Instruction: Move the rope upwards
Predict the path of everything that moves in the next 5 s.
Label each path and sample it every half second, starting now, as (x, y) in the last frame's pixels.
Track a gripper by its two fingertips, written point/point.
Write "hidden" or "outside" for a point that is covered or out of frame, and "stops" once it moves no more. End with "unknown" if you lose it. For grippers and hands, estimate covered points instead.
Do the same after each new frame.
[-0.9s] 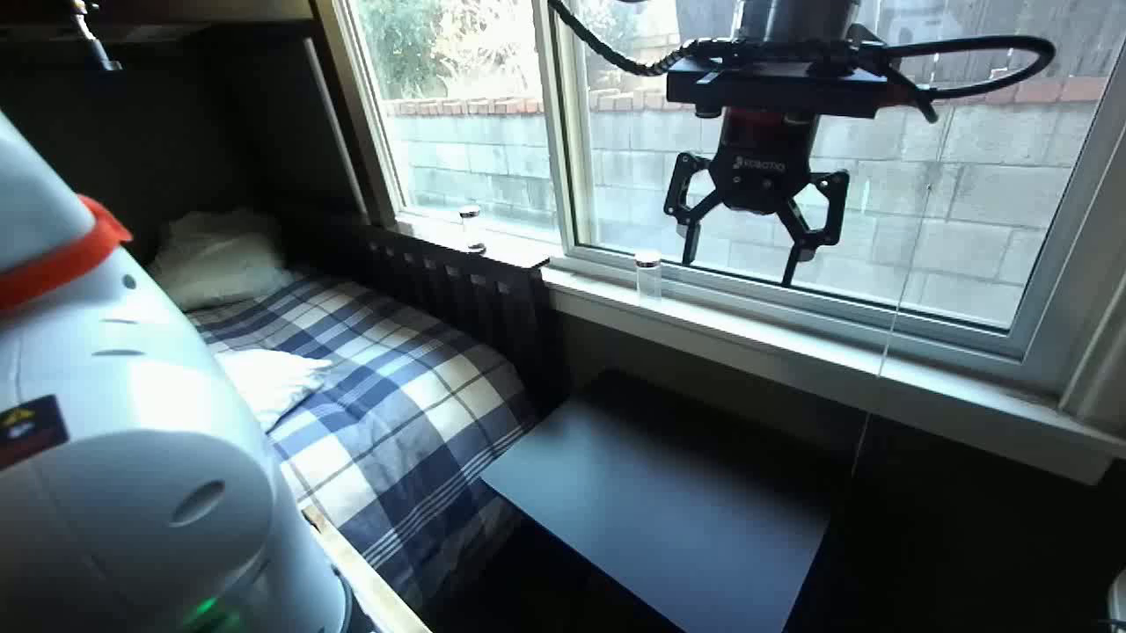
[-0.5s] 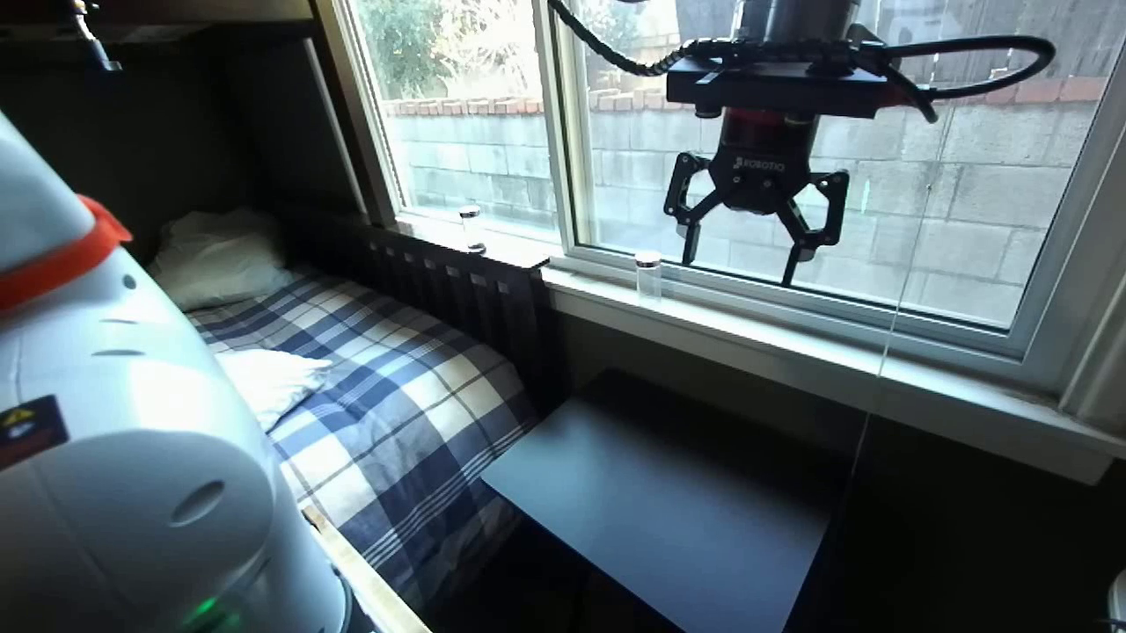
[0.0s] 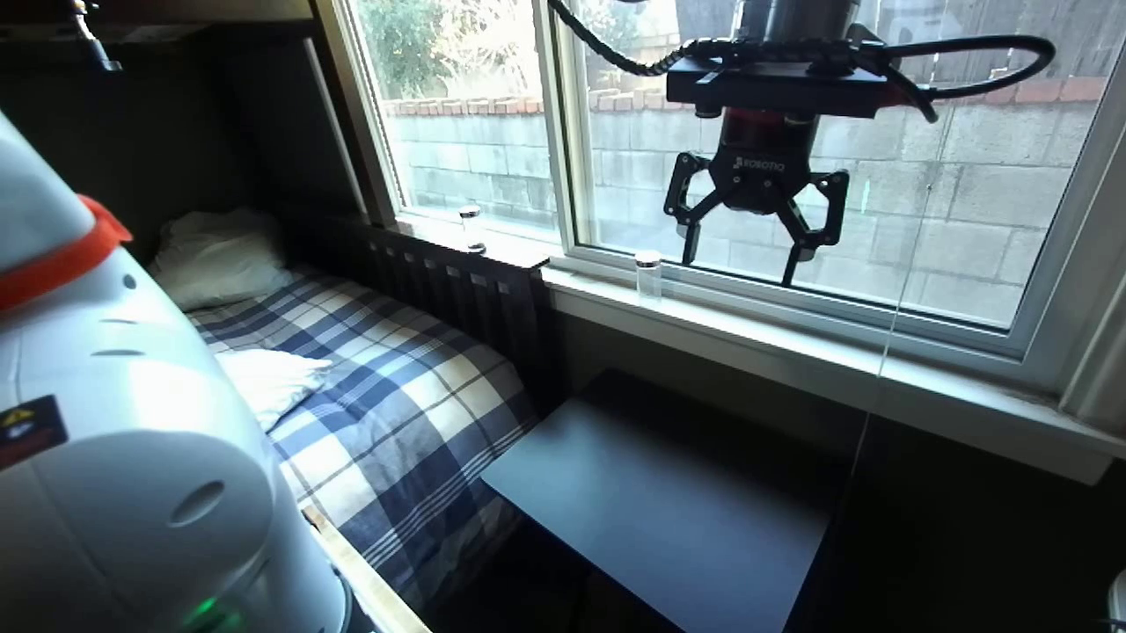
thin white rope: (906, 281) (906, 281) (906, 281) (906, 281) (906, 281) (906, 281) (906, 281) (906, 281) (881, 278) (837, 275) (812, 273)
gripper: (785, 285)/(694, 266) (855, 177)/(760, 181) outside/(832, 20) outside outside outside outside outside outside outside outside

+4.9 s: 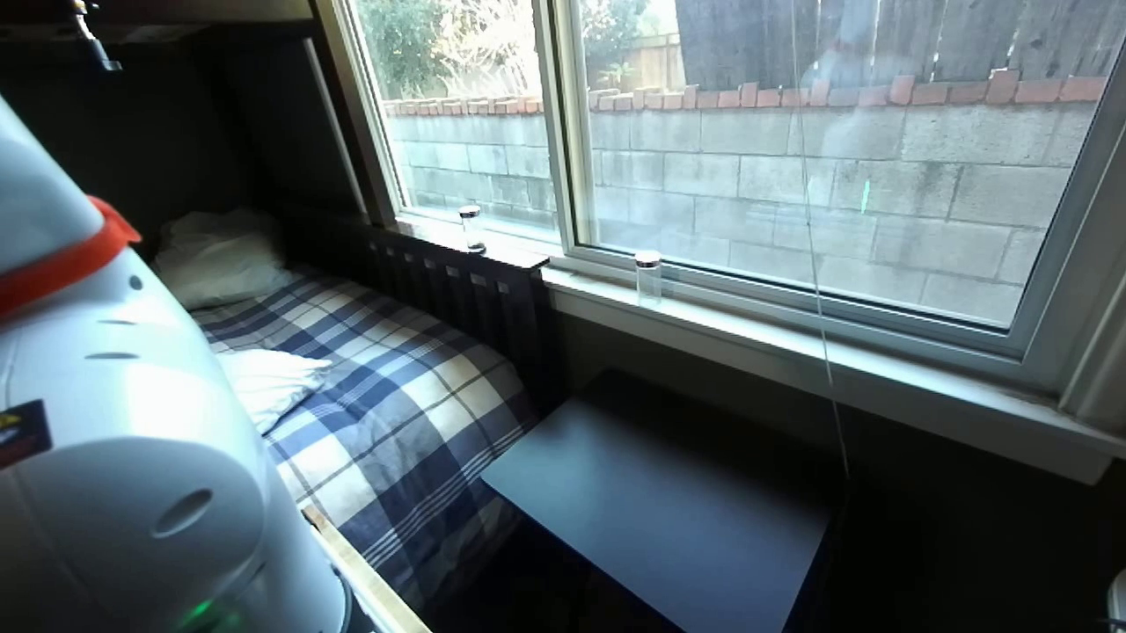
thin white rope: (815, 273) (794, 273) (799, 273) (830, 274) (862, 275) (913, 282) (993, 295) (1011, 307) (960, 300) (895, 283) (913, 283)

